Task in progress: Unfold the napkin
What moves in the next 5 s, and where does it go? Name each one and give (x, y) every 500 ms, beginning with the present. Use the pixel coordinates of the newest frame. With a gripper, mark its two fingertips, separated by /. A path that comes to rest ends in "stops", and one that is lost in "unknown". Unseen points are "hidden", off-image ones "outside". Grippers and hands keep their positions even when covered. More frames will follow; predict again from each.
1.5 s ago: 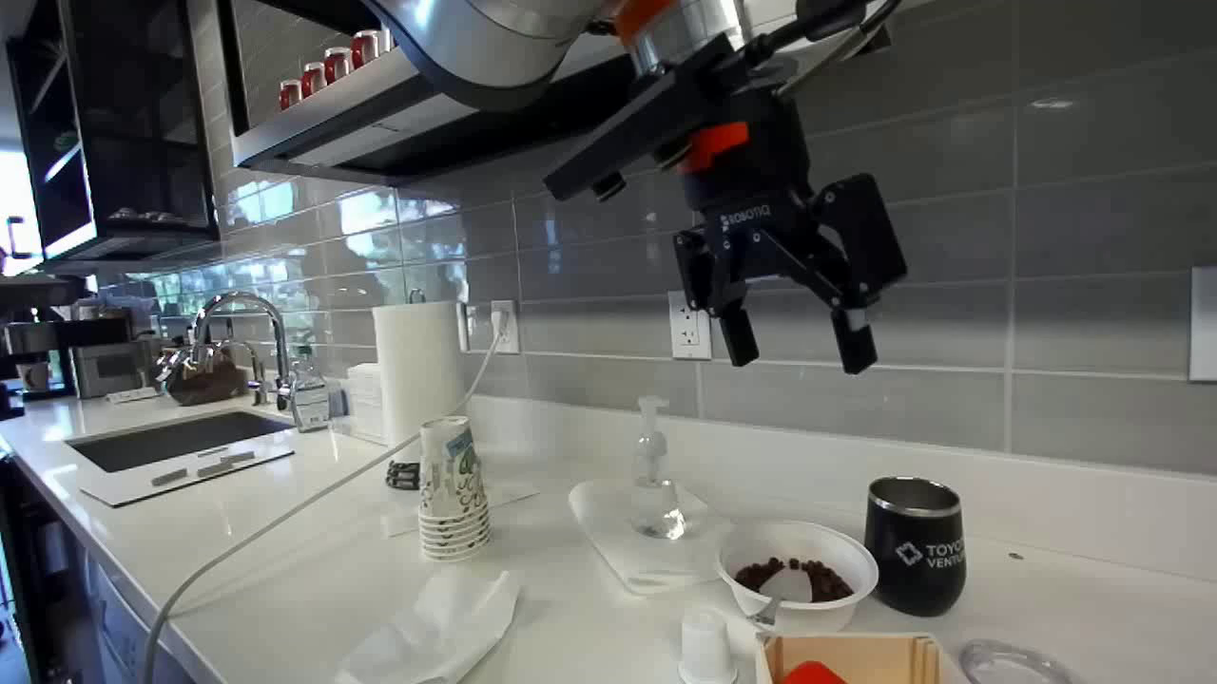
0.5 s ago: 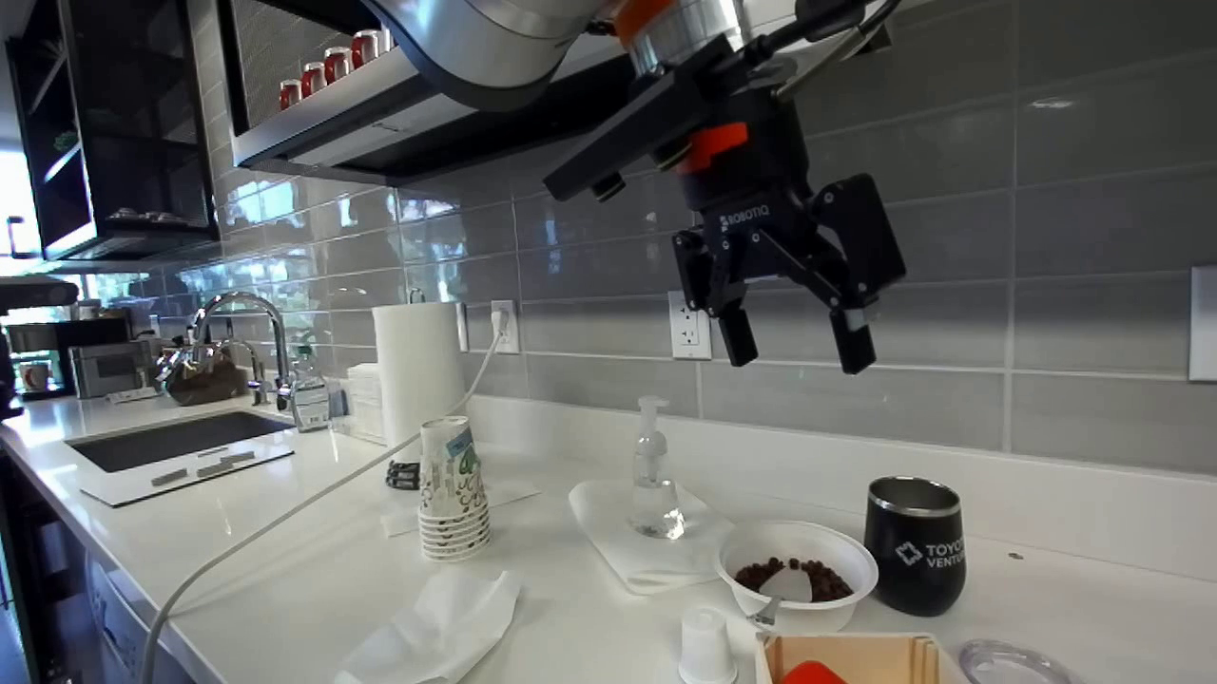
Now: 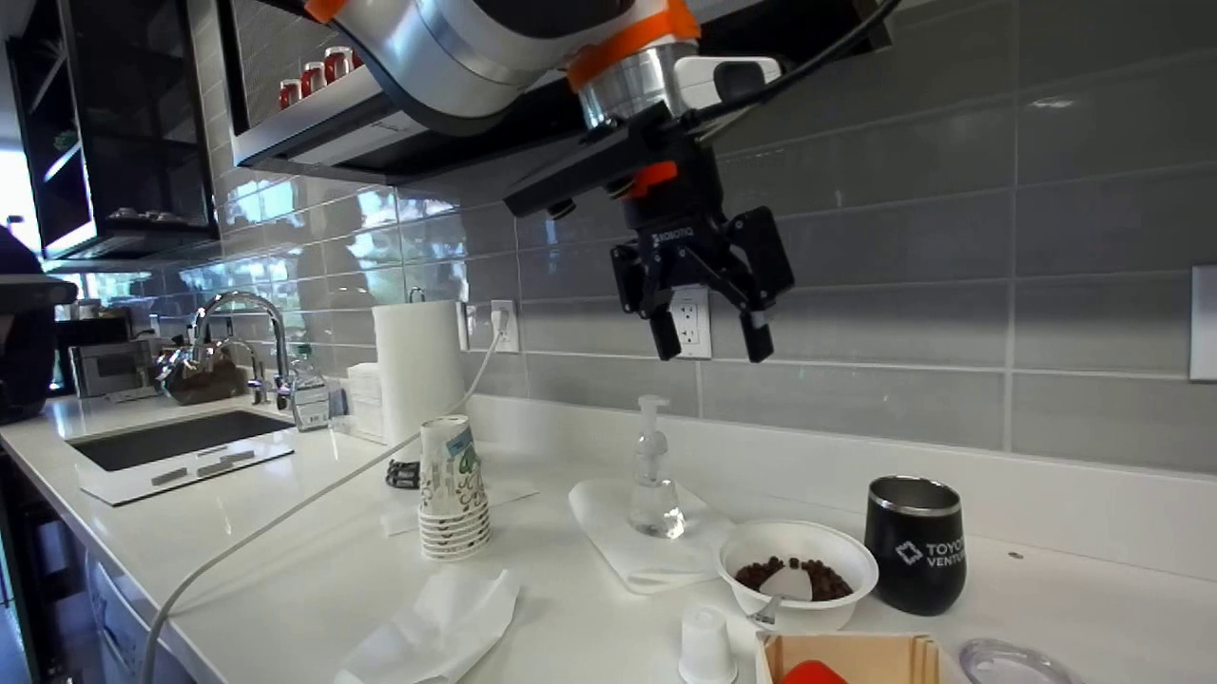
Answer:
white paper napkin: (435, 633) (435, 633) (435, 633) (435, 633) (435, 633) (435, 633) (440, 630) (445, 627) (450, 624) (459, 599) (468, 572)
gripper: (759, 357)/(674, 358) (627, 360)/(558, 367) (518, 407)/(456, 416) (439, 473)/(388, 488) (392, 506)/(344, 525) (403, 544)/(348, 567) (414, 595)/(356, 618) (429, 626)/(383, 641) (421, 622)/(411, 626) (426, 587)/(425, 587) (437, 557)/(437, 557)

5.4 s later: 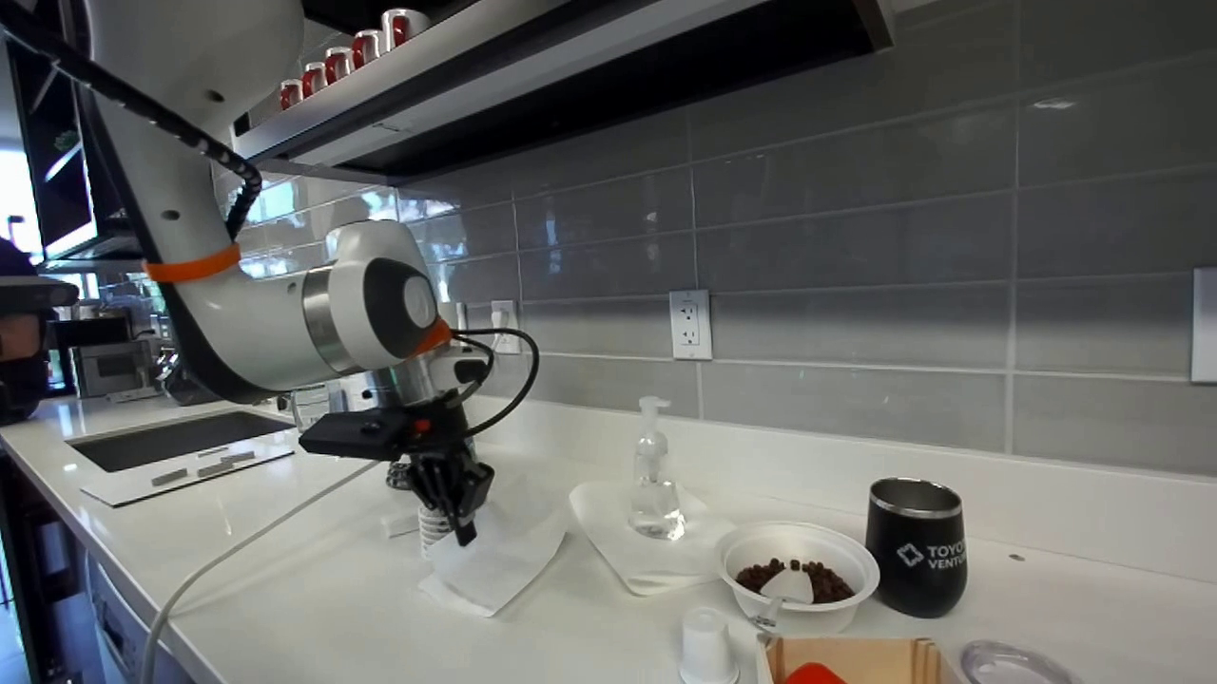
white paper napkin: (494, 559) (524, 547) (561, 545) (578, 550) (578, 560) (569, 573) (560, 586) (554, 617) (560, 633) (565, 632) (575, 623)
gripper: (468, 536)/(467, 536) (497, 528)/(497, 528) (536, 516)/(535, 516) (571, 519)/(570, 519) (552, 504)/(552, 504) (534, 494)/(534, 493) (541, 531)/(540, 531) (560, 581)/(560, 580) (580, 604)/(580, 604) (590, 595)/(589, 594) (598, 589)/(598, 588)

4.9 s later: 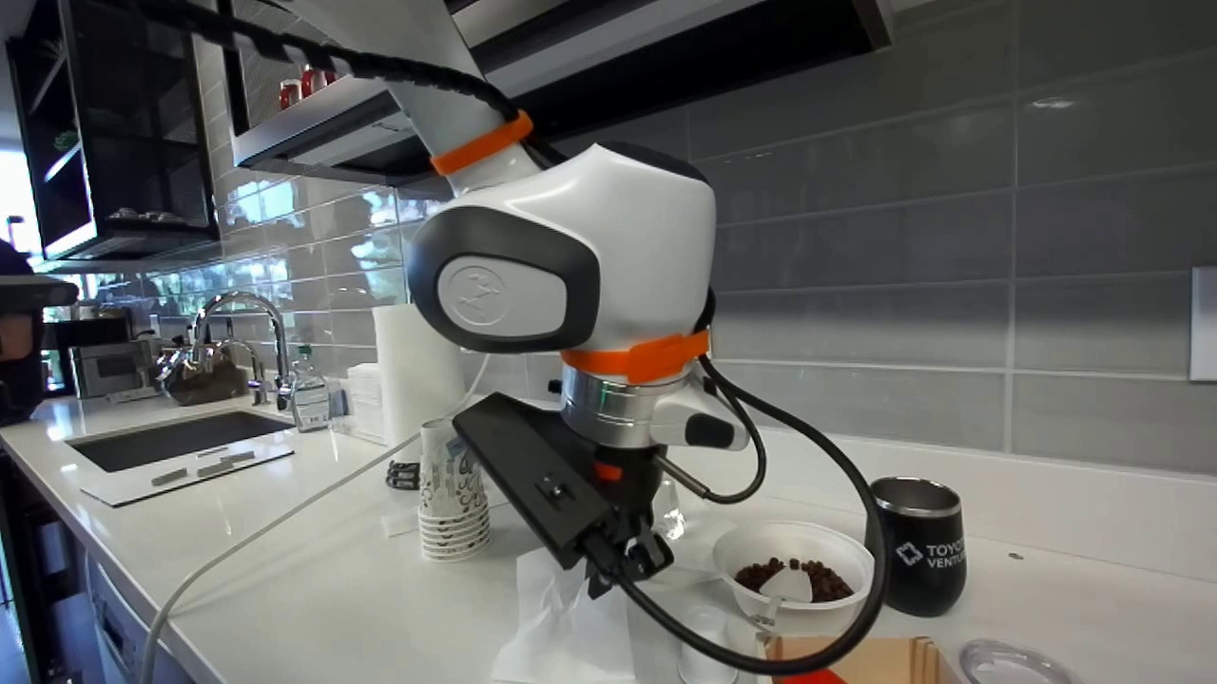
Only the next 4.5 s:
white paper napkin: (571, 625) (588, 617) (586, 589) (574, 552) (563, 515) (521, 486) (509, 484) (515, 520) (522, 558) (525, 591)
gripper: (597, 588)/(596, 588) (607, 584)/(606, 584) (613, 566)/(612, 565) (592, 526)/(592, 526) (527, 469)/(526, 469) (483, 429)/(482, 428) (479, 438)/(478, 437) (490, 495)/(489, 494) (503, 548)/(495, 531) (527, 615)/(494, 554)

